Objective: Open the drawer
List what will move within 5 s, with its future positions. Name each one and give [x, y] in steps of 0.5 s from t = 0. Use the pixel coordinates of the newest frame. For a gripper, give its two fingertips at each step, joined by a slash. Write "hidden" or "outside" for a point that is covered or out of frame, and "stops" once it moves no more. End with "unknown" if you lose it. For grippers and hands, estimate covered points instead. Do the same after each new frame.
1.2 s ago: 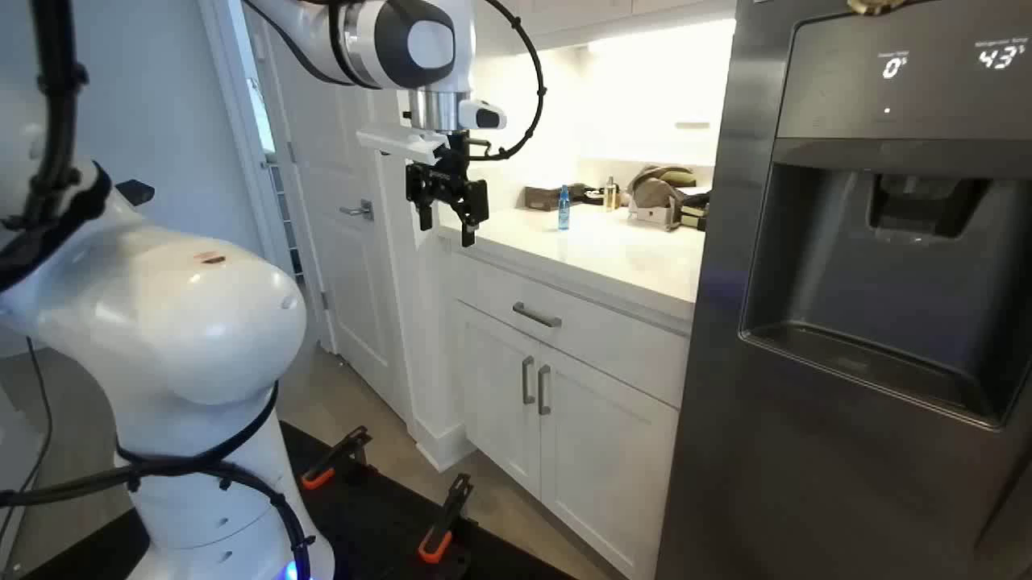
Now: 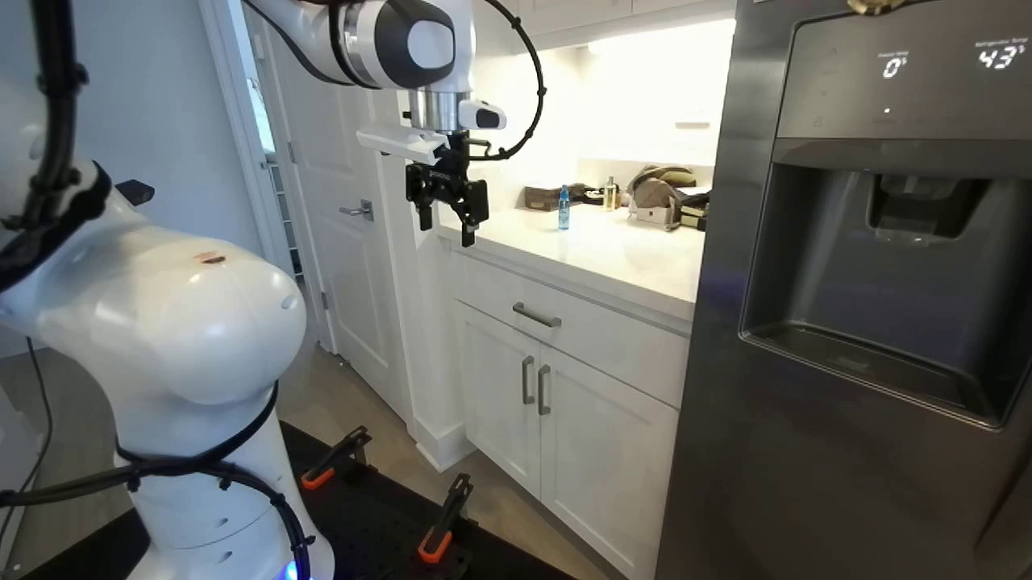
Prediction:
gripper: [468, 244]/[429, 230] [473, 227]/[447, 206] [470, 232]/[461, 206] [466, 266]/[473, 237] [454, 297]/[471, 271] [469, 319]/[490, 294] [497, 323]/[517, 297] [512, 319]/[529, 294] [513, 324]/[529, 300] [509, 335]/[526, 311] [510, 335]/[528, 311]

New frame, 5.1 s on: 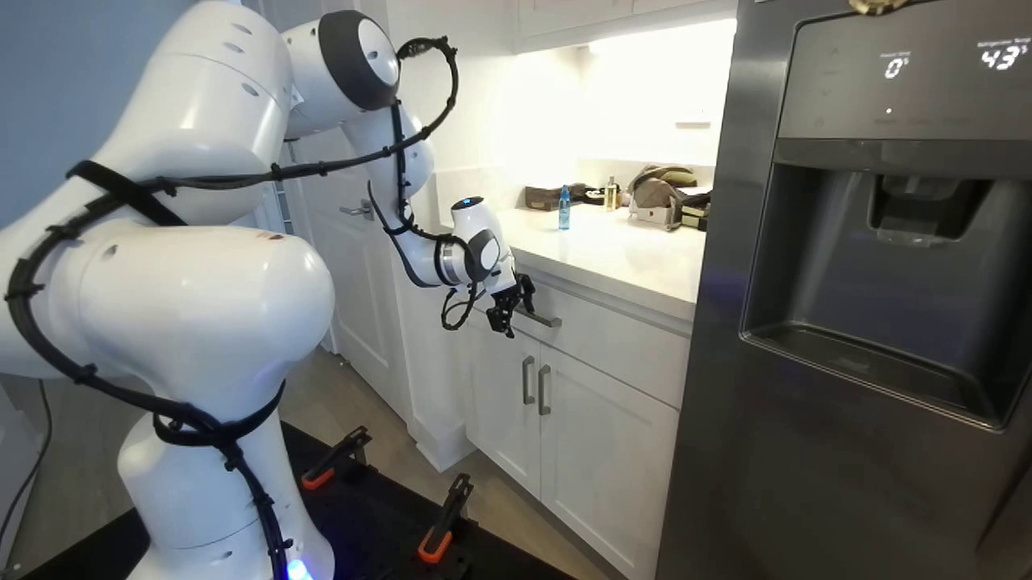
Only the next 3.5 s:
gripper: [512, 336]/[530, 311] [531, 342]/[546, 321] [546, 330]/[551, 323] [547, 328]/[550, 323] [546, 327]/[549, 323] [543, 328]/[546, 323] [536, 331]/[539, 327] [517, 340]/[520, 336]

